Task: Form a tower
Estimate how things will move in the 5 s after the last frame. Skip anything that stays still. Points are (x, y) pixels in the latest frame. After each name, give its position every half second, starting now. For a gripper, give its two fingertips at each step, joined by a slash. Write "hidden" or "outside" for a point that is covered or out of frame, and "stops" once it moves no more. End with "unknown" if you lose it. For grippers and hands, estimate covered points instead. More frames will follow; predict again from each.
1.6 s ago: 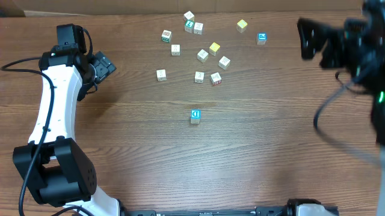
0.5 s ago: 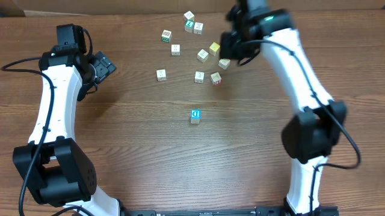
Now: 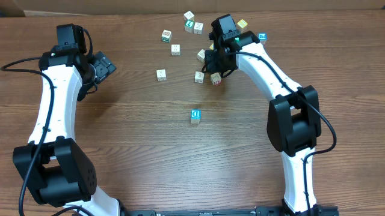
wooden block with red letter: (216, 79) (216, 79) (216, 79) (215, 81) (213, 85) stops
robot's right gripper: (211, 67)/(211, 67) (226, 63)/(229, 63) (228, 66)/(237, 67) (204, 73)/(214, 73) (196, 78)/(206, 77) (184, 79)/(195, 78) (203, 76)/(220, 75) (207, 85)/(221, 84) (210, 85)/(220, 84) (210, 85)/(220, 84) (214, 82)/(220, 81)

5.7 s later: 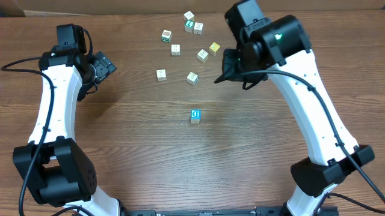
robot's right gripper: (231, 76)/(238, 76) (199, 108)/(206, 108) (195, 112)/(202, 111) (196, 112)/(202, 112) (195, 112)/(202, 112) (194, 113)/(203, 112) (194, 113)/(202, 113) (194, 114)/(203, 113) (183, 101)/(205, 97) (207, 10)/(207, 10) (203, 64)/(203, 64)

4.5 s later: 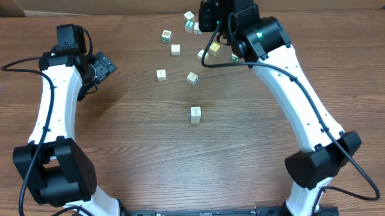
wooden block with blue side: (192, 78) (192, 78) (192, 78) (192, 78) (192, 78) hidden hidden hidden (253, 64) stops
robot's right gripper: (209, 10)/(209, 10) (203, 68)/(203, 68) (197, 77)/(197, 77) (190, 75)/(190, 75) (177, 78)/(177, 78) (179, 77)/(179, 77) (193, 78)/(193, 78) (232, 64)/(234, 64) (238, 63)/(242, 64) (203, 19)/(222, 19) (196, 33)/(215, 32)

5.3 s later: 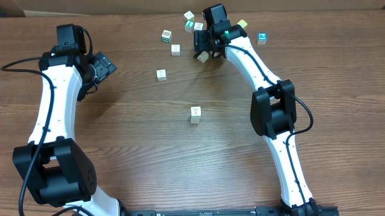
pale wooden picture block: (203, 56) (204, 58) (211, 64) (217, 71) (217, 71) (218, 71) (217, 71) stops
robot's right gripper: (197, 43)/(215, 42) (203, 50)/(219, 49) (209, 60)/(226, 59) (212, 71)/(228, 71) (207, 67)/(232, 65) (214, 68)/(227, 66) (212, 69)/(223, 67) (212, 70)/(222, 67) (209, 68)/(222, 65) (208, 71)/(221, 68) (208, 68)/(221, 64)

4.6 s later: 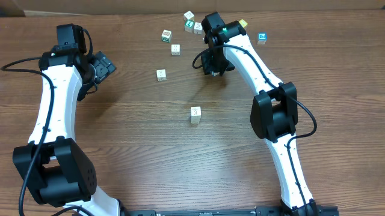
robot's right gripper: (208, 72)/(222, 69) (208, 69)/(221, 65) (206, 70)/(219, 67) (209, 68)/(220, 65) (211, 69)/(220, 66) (212, 68)/(217, 66) (211, 70)/(219, 67) (213, 69)/(218, 68) (230, 50)/(237, 50) (214, 86)/(220, 86) (196, 110)/(202, 109)

